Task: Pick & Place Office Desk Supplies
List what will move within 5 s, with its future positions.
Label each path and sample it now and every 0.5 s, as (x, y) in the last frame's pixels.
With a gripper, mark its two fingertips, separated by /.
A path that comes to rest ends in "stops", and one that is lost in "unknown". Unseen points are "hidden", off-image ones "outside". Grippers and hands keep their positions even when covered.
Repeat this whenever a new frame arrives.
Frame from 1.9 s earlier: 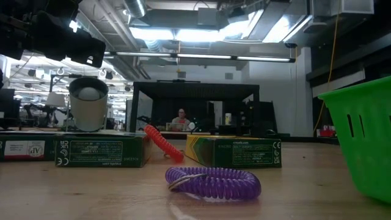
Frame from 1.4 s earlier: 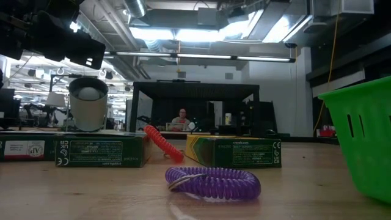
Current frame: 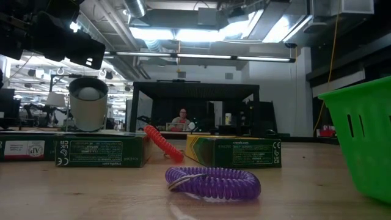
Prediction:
purple coil keychain: (213, 183) (213, 183) (213, 183) (213, 183) (213, 183) (219, 183) (215, 185) (201, 170) (202, 103) (324, 2) hidden
robot's right gripper: outside (231, 2)/(242, 23) (180, 53)/(187, 70) (193, 87)/(193, 99) (229, 157)/(224, 154) (228, 184)/(226, 176) (237, 191)/(236, 190) (165, 104)/(165, 104) (210, 86)/(210, 86) outside outside

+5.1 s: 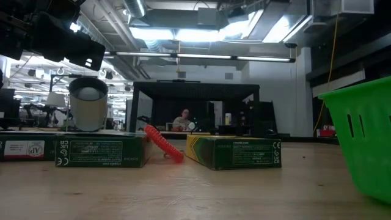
robot's left gripper: (100, 50)/(90, 46) (100, 50)/(90, 46) (100, 50)/(90, 46) (100, 50)/(90, 46) (100, 50)/(90, 46) (100, 51)/(90, 46) (101, 62)/(93, 59) (78, 47)/(68, 44) (74, 52)/(64, 49) (73, 55)/(64, 52) (73, 56)/(63, 53)
robot's right gripper: outside outside outside outside outside (195, 24)/(202, 31) (180, 41)/(185, 47) (193, 79)/(197, 83) (177, 91)/(182, 97) (149, 124)/(157, 126) (155, 130)/(162, 131)

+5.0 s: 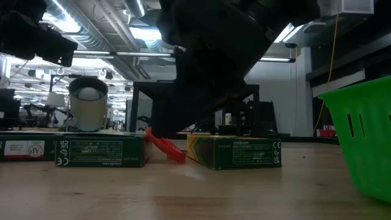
red coil keychain: (166, 146) (166, 146) (166, 142) (151, 122) hidden hidden hidden hidden hidden hidden hidden
green and yellow crayon box: (233, 152) (233, 152) (250, 152) stops
robot's left gripper: (73, 56)/(63, 53) (73, 56)/(63, 53) (72, 63)/(63, 60) (73, 63)/(63, 60) (70, 62)/(60, 59) (70, 62)/(60, 59) (70, 62)/(60, 59) (70, 62)/(60, 59) (70, 62)/(60, 59) (80, 35)/(72, 31) (88, 41)/(81, 37)
robot's right gripper: (155, 130)/(162, 131) (160, 142)/(167, 142) (161, 153)/(165, 152) (142, 106)/(142, 106) outside outside outside outside outside outside (293, 4)/(301, 21)

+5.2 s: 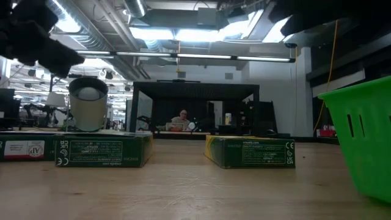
green and yellow crayon box: (104, 150) (104, 150) (104, 150) (104, 150) (104, 150) (104, 150) (104, 150) (104, 150) (104, 150) (106, 150) (113, 150)
crayon box with white label: (32, 146) (32, 146) (32, 146) (32, 146) (32, 146) (32, 146) (32, 146) (32, 145) (35, 141) (53, 125) (105, 79)
robot's left gripper: (81, 67)/(74, 63) (66, 88)/(53, 77) (52, 105)/(40, 91) (67, 107)/(60, 93) (61, 131)/(57, 117) (65, 142)/(62, 126) (65, 146)/(60, 129) (68, 141)/(63, 126) (66, 136)/(66, 136) (71, 101)/(71, 101) (94, 55)/(93, 55)
robot's right gripper: (269, 21)/(280, 33) (258, 21)/(267, 34) (258, 21)/(267, 34) (254, 25)/(263, 37) (256, 25)/(264, 38) (256, 25)/(265, 38) (257, 26)/(265, 38) (257, 25)/(265, 38) (257, 25)/(265, 38) (255, 23)/(263, 35) outside

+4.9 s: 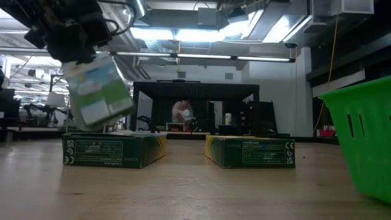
crayon box with white label: (98, 92) (131, 41) (157, 11) hidden (178, 1) (178, 0) hidden hidden (215, 1) (225, 7) (230, 28)
robot's left gripper: (90, 62)/(90, 62) (110, 17)/(110, 16) outside outside outside outside outside outside outside outside (208, 20)/(208, 20)

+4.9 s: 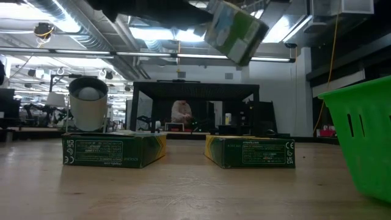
crayon box with white label: (235, 32) (208, 12) (208, 16) (209, 19) (213, 11) (213, 9) (211, 8) hidden (354, 15) (357, 24) (362, 39)
robot's left gripper: (210, 20)/(210, 20) outside outside outside outside outside outside outside outside outside outside
robot's right gripper: outside outside outside outside/(222, 2) outside/(218, 1) outside outside/(211, 1) outside outside outside outside

